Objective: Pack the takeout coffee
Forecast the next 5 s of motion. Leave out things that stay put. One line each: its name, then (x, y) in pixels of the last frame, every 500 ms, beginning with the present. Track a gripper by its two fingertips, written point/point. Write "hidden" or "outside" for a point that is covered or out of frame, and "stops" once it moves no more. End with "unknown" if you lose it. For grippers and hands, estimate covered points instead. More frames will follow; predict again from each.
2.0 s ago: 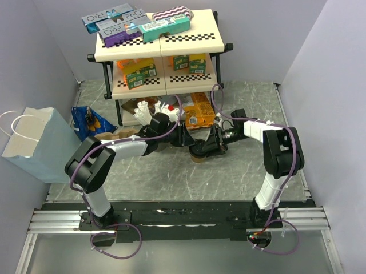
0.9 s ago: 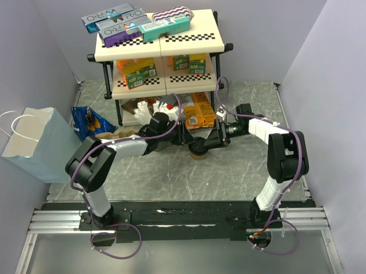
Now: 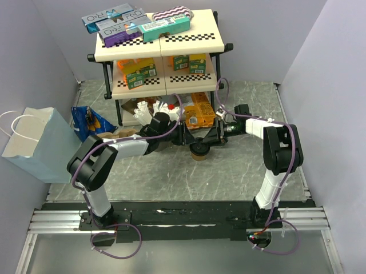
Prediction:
brown coffee cup with black lid: (200, 151) (200, 151) (199, 151) (199, 155) (198, 161) (199, 163) (199, 164) (198, 165) (198, 166) (201, 165) (204, 164)
robot's left gripper: (193, 142)/(196, 142) (193, 141)/(196, 141) (192, 142)/(195, 143) (191, 148)/(196, 149) (187, 157)/(194, 160) (181, 164)/(187, 166) (182, 162)/(188, 164) (183, 160)/(189, 161) (183, 159)/(189, 159) (186, 158)/(193, 159) (189, 156)/(196, 157)
robot's right gripper: (202, 142)/(205, 145) (203, 141)/(206, 144) (201, 142)/(205, 145) (201, 145)/(204, 147) (200, 153)/(204, 154) (201, 154)/(205, 154) (200, 156)/(204, 155) (199, 157)/(203, 156) (199, 157)/(203, 156) (200, 158)/(204, 157) (203, 156)/(207, 156)

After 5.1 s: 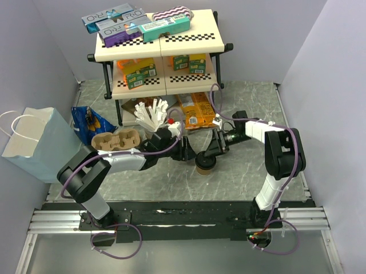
robot's left gripper: (189, 156)/(197, 157) (189, 158)/(197, 161) (191, 155)/(199, 159) (195, 156)/(202, 161) (197, 162)/(204, 167) (200, 162)/(206, 168) (203, 163)/(208, 169) (201, 159)/(207, 167) (199, 163)/(206, 172) (200, 163)/(207, 173) (202, 163)/(211, 173)
robot's right gripper: (204, 156)/(208, 157) (204, 158)/(209, 158) (205, 156)/(209, 155) (210, 157)/(214, 157) (212, 161)/(217, 161) (211, 163)/(214, 163) (212, 164)/(216, 164) (210, 163)/(213, 163) (209, 161)/(213, 161) stops

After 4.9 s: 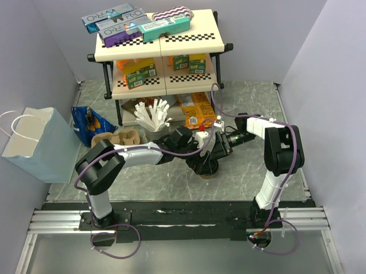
brown coffee cup with black lid: (208, 168) (205, 164) (201, 160) (198, 158) (203, 157) (205, 158) (205, 162) (206, 161) stops
robot's left gripper: (202, 163)/(211, 173) (203, 162)/(213, 172) (197, 154)/(205, 167) (194, 152)/(201, 161) (199, 151)/(205, 160) (200, 152)/(207, 161) (201, 142)/(207, 152) (196, 142)/(202, 154) (177, 125)/(184, 141) (144, 99)/(158, 110) (139, 98)/(154, 109)
robot's right gripper: (208, 160)/(211, 160) (208, 159)/(211, 159) (208, 151)/(213, 149) (208, 148)/(214, 145) (205, 150)/(212, 148) (201, 154)/(210, 154) (202, 158)/(210, 159) (207, 152)/(214, 151) (210, 146)/(217, 132) (196, 176)/(190, 162) (194, 174)/(193, 173)

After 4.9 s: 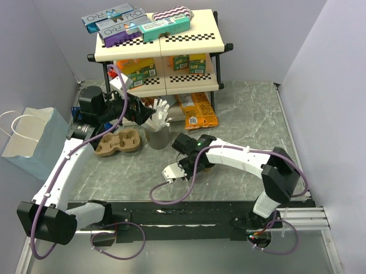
brown coffee cup with black lid: (206, 161) (211, 157) (216, 153) (221, 150) (235, 151) (249, 152) (260, 151) (267, 149) hidden (272, 147) (272, 147)
robot's left gripper: (140, 99)/(154, 110) (138, 97)/(153, 107) (140, 97)/(153, 105) (140, 96)/(154, 104) (141, 96)/(154, 104) (144, 96)/(156, 104) (144, 96)/(156, 104) (145, 98)/(156, 105) (141, 102)/(154, 110) (117, 119)/(134, 131) (117, 129)/(121, 142)
robot's right gripper: (194, 171)/(192, 169) (197, 174)/(197, 174) (201, 166)/(201, 166) (214, 154)/(214, 154) (227, 154)/(227, 154) (242, 159)/(242, 159) (255, 161)/(255, 161) (264, 160)/(264, 160) (243, 160)/(243, 157) (209, 143)/(216, 132) (206, 141)/(215, 129)

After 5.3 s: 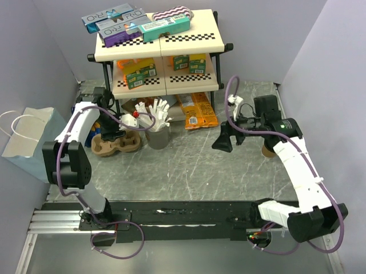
brown cardboard cup carrier: (116, 141) (116, 141) (116, 141) (116, 141) (114, 140) (114, 142) (119, 153) (124, 163) (128, 167) (132, 172) (134, 174)
robot's left gripper: (114, 131)/(114, 141) (117, 131)/(116, 141) (118, 136)/(117, 145) (118, 137)/(117, 142) (113, 135)/(113, 140) (111, 128)/(111, 133) (106, 137)/(109, 142) (128, 166)/(131, 170) (128, 165)/(134, 170) (112, 124)/(125, 134) (28, 87)/(54, 92)

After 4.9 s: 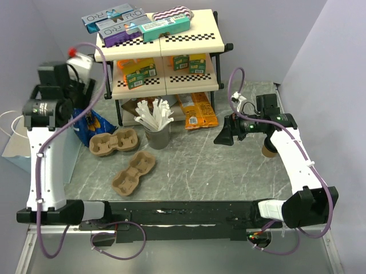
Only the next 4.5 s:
light blue paper bag: (47, 145) (47, 145) (47, 145) (47, 145) (43, 135) (47, 114) (64, 105) (90, 111) (107, 88) (158, 85)
robot's left gripper: (61, 91)/(84, 98) outside/(16, 102) outside/(15, 113) (11, 113)/(19, 116) (7, 107)/(7, 107) (10, 86)/(10, 86) outside (39, 31)/(39, 31) (79, 29)/(79, 29) (132, 3)/(132, 3)
robot's right gripper: (214, 141)/(223, 134) (210, 142)/(218, 135) (209, 142)/(218, 135) (209, 142)/(218, 135) (208, 142)/(217, 136) (206, 140)/(213, 133) (208, 131)/(217, 123) (214, 125)/(223, 119) (226, 114)/(238, 106) (229, 116)/(243, 108)

